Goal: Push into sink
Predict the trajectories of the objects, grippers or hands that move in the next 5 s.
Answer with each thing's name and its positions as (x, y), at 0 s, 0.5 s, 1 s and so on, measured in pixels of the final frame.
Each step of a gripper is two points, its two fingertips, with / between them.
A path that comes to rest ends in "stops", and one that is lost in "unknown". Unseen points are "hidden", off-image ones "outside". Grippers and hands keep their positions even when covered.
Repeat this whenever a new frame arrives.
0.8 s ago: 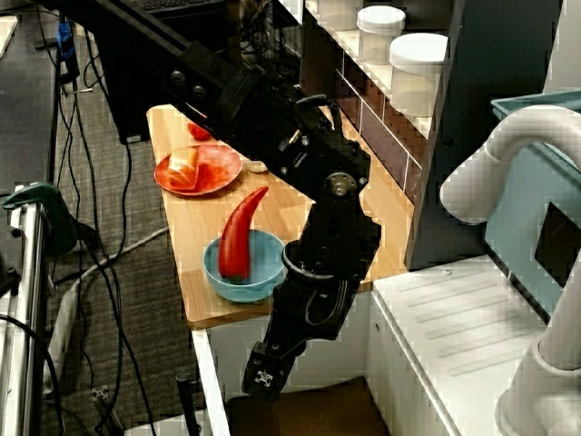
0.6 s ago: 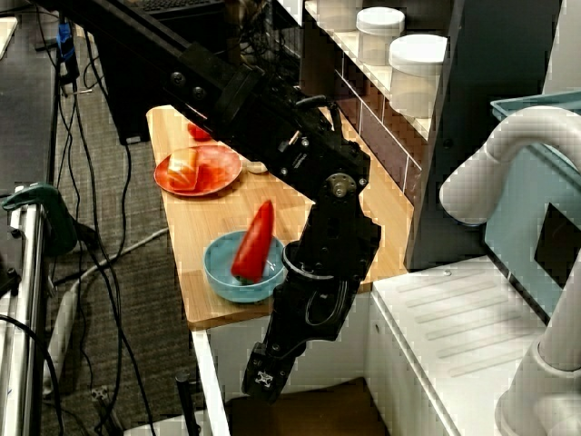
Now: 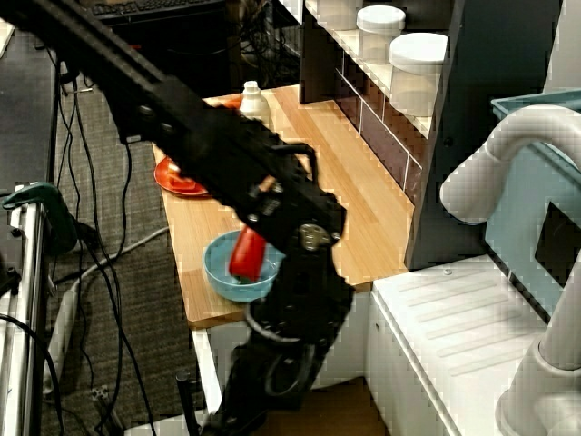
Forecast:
black robot gripper: (216, 434)/(220, 434) (163, 340)/(167, 334) (151, 302)/(154, 294) (200, 338)/(203, 330) (246, 297)/(247, 290) (251, 253)/(252, 247) (251, 210)/(252, 203) (253, 192)/(254, 185) (251, 195)/(252, 189) (247, 203)/(248, 197) (236, 214)/(238, 208)

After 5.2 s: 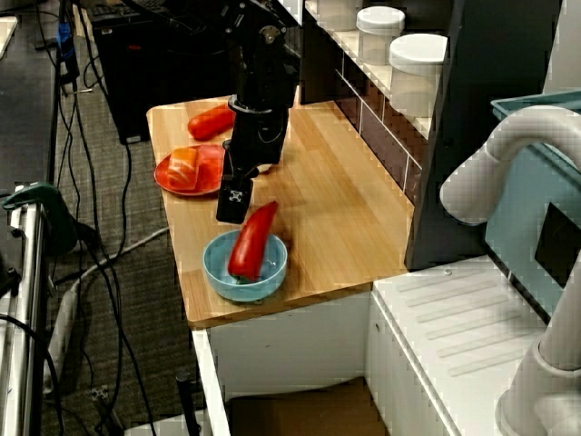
blue bowl: (245, 266) (245, 266) (250, 287) (292, 334) (334, 381) stops
red chili pepper: (251, 244) (251, 244) (259, 265) (305, 350) (350, 434) stops
black robot gripper: (230, 221)/(231, 214) (227, 234)/(228, 228) (241, 253)/(242, 246) (248, 333)/(250, 326) (255, 413)/(257, 406) stops

